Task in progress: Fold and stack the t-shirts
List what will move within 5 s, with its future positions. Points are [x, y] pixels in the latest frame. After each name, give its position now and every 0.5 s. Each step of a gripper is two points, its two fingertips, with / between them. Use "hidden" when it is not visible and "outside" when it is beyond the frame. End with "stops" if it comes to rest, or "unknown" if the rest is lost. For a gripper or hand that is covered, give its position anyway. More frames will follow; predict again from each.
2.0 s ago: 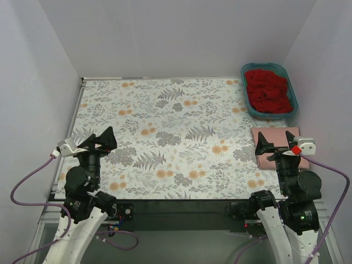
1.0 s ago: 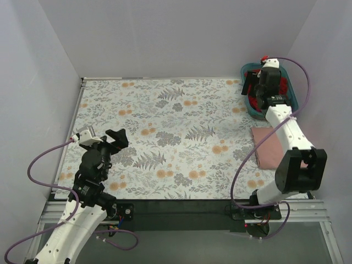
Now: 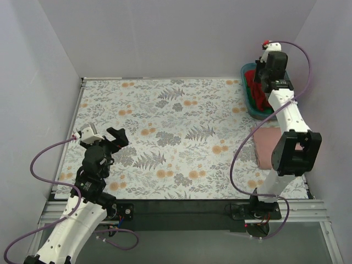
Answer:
red t-shirt: [263, 90] [198, 109] [180, 116] [194, 117] [185, 127] [175, 138] [175, 136] stops
robot's left gripper: [105, 136]/[123, 128] [104, 136]/[123, 128] [110, 137]/[129, 130] [111, 137]/[129, 131] [109, 136]/[127, 130] [125, 142]/[142, 136] [125, 156]/[141, 146] [126, 158]/[140, 147] [133, 160]/[146, 149] [138, 158]/[145, 151] [137, 158]/[145, 150]
robot's right gripper: [257, 73]/[257, 73] [204, 50]/[204, 50] [196, 113]/[196, 113] [212, 64]/[212, 64] [143, 114]/[146, 111] [178, 136]/[185, 129] [172, 161]/[177, 151] [175, 147]/[175, 147] [172, 142]/[172, 142] [181, 153]/[186, 146] [186, 154]/[187, 152]

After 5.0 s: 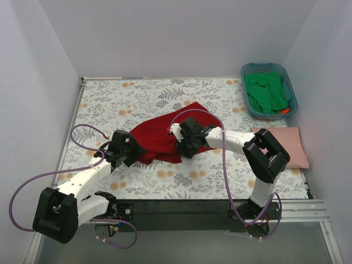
red t-shirt: [175, 135] [175, 132] [175, 131] [172, 131] [160, 131] stops
robot's left gripper: [137, 158]/[145, 151] [138, 160]/[148, 151] [139, 159]/[149, 150] [132, 141]/[133, 140] [116, 119]/[119, 119] [120, 113]/[134, 107] [135, 153]/[146, 145] [142, 147]/[150, 140] [144, 147]/[152, 140] [146, 145]/[151, 140] [146, 142]/[147, 141]
robot's right gripper: [185, 156]/[189, 150] [190, 117]/[190, 117] [193, 108]/[193, 108] [205, 110]/[205, 110] [202, 104]/[202, 104] [201, 108]/[209, 105] [205, 128]/[214, 125] [205, 137]/[213, 135] [205, 139]/[214, 137] [206, 142]/[214, 139] [211, 142]/[220, 140]

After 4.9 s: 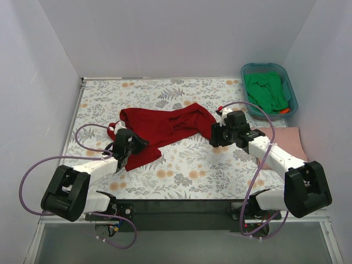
red t-shirt: [159, 132] [161, 133] [161, 133] [160, 133] [157, 128] [149, 113] [144, 109] [146, 135] [162, 136] [171, 135] [171, 135]
robot's left gripper: [147, 142]/[148, 141] [134, 126]/[135, 125] [130, 130]/[131, 129] [129, 129]/[130, 128] [112, 114]/[113, 113] [73, 71]/[74, 70] outside [49, 37]/[51, 36] [113, 94]/[115, 94] [114, 99]/[115, 98] [115, 98]/[116, 98]
robot's right gripper: [210, 142]/[218, 140] [211, 146]/[220, 144] [212, 145]/[220, 142] [213, 142]/[216, 141] [220, 127]/[220, 127] [234, 75]/[234, 75] [271, 69]/[271, 69] [243, 63]/[243, 63] [224, 94]/[224, 94] [220, 95]/[220, 95] [223, 92]/[223, 92]

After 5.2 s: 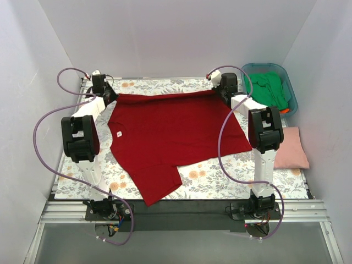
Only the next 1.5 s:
robot's left gripper: [114, 97]/[115, 97] [115, 97]/[115, 96] [115, 108]/[116, 107] [122, 134]/[123, 133]
robot's right gripper: [224, 92]/[224, 92] [227, 91]/[227, 91] [229, 96]/[229, 96] [229, 100]/[229, 100]

